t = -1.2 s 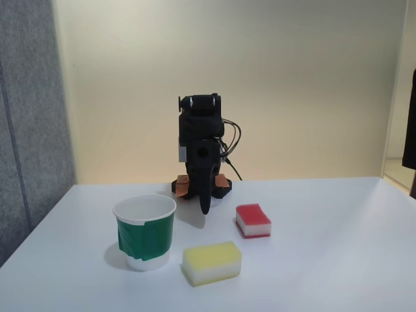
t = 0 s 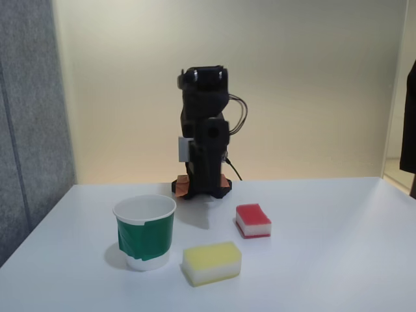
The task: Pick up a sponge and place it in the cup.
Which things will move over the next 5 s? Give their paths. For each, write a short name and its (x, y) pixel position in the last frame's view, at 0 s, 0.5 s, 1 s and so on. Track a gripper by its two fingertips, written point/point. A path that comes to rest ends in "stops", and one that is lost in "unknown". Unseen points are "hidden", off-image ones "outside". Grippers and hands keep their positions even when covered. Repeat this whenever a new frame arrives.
red and white sponge: (253, 221) (253, 221) (253, 221) (253, 221) (253, 221) (253, 221) (255, 214) (259, 203) (252, 182) (206, 160) (160, 161)
black robot gripper: (214, 196)/(216, 198) (239, 190)/(240, 191) (267, 199)/(270, 200) (266, 190)/(271, 192) (248, 202)/(275, 204) (236, 210)/(276, 211) (240, 207)/(273, 208) (248, 197)/(271, 198) (246, 179)/(260, 182) (203, 162)/(211, 165) (159, 164)/(163, 168)

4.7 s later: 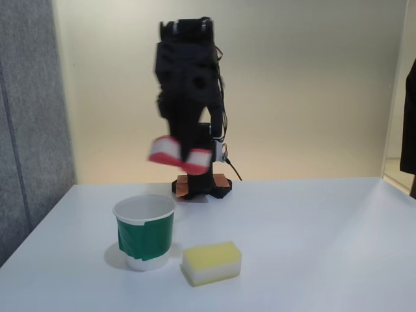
red and white sponge: (181, 155) (146, 165) (146, 197) (146, 203) stops
black robot gripper: (179, 159)/(184, 161) (146, 168)/(150, 172) (148, 176)/(139, 178) (165, 158)/(161, 159) (199, 138)/(198, 139) (207, 160)/(207, 161) (208, 192)/(209, 194) (207, 207)/(208, 209) (205, 210)/(205, 212) stops

